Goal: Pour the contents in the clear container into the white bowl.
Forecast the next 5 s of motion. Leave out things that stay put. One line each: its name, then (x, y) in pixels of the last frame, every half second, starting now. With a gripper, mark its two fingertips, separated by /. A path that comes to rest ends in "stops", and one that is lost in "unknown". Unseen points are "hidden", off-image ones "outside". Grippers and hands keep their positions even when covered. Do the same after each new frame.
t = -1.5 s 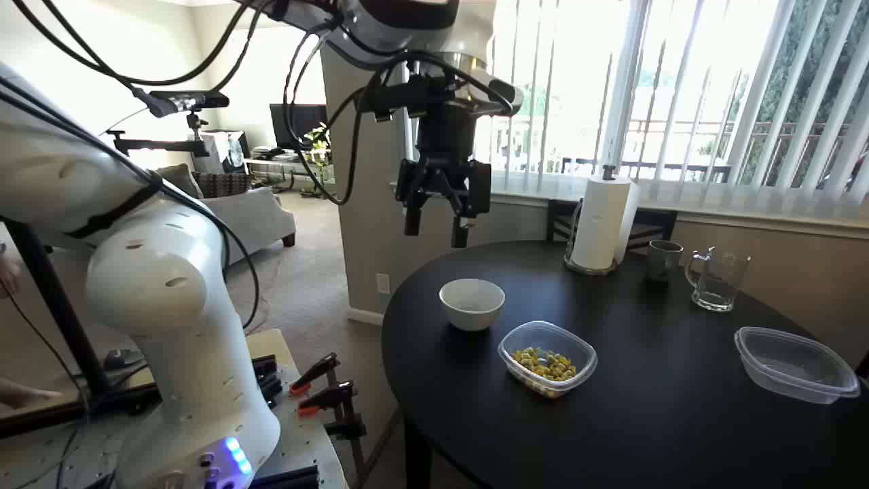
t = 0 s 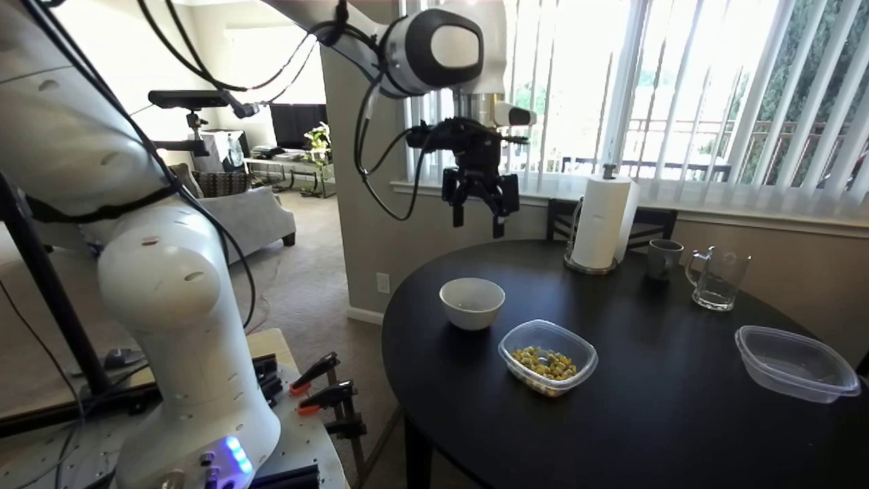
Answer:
clear square plastic container: (547, 359) (547, 359) (547, 359) (547, 359) (547, 359) (547, 359) (547, 345) (547, 326) (544, 301) (528, 269) (497, 256)
yellow food pieces: (545, 368) (545, 368) (545, 368) (545, 368) (545, 368) (545, 368) (545, 355) (545, 336) (542, 313) (528, 283) (497, 269)
gripper: (496, 237)/(460, 227) (508, 314)/(480, 292) (510, 310)/(481, 288) (517, 316)/(490, 295) (542, 333)/(517, 312) (546, 343)/(525, 324) (538, 343)/(529, 335) (536, 324)/(534, 322) (540, 271)/(539, 270) (521, 249)/(520, 248) (483, 234)/(482, 233)

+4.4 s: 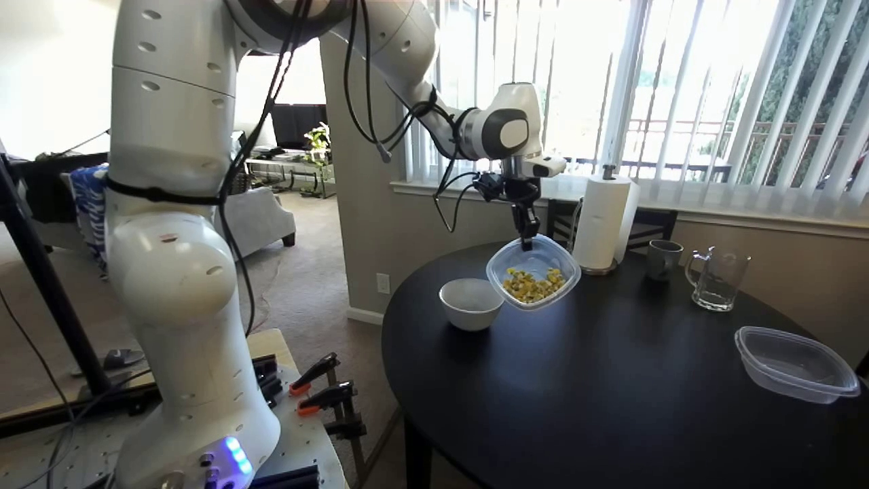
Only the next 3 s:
clear square plastic container: (534, 272) (503, 259) (478, 251) (460, 251) (437, 250) (431, 243) (440, 238)
yellow food pieces: (534, 285) (503, 272) (477, 262) (458, 258) (436, 253) (443, 271) (467, 297)
gripper: (527, 251)/(527, 250) (488, 237)/(487, 236) (474, 224)/(473, 223) (462, 224)/(460, 223) (429, 217)/(428, 215) (422, 213)/(420, 211) (443, 205)/(442, 203)

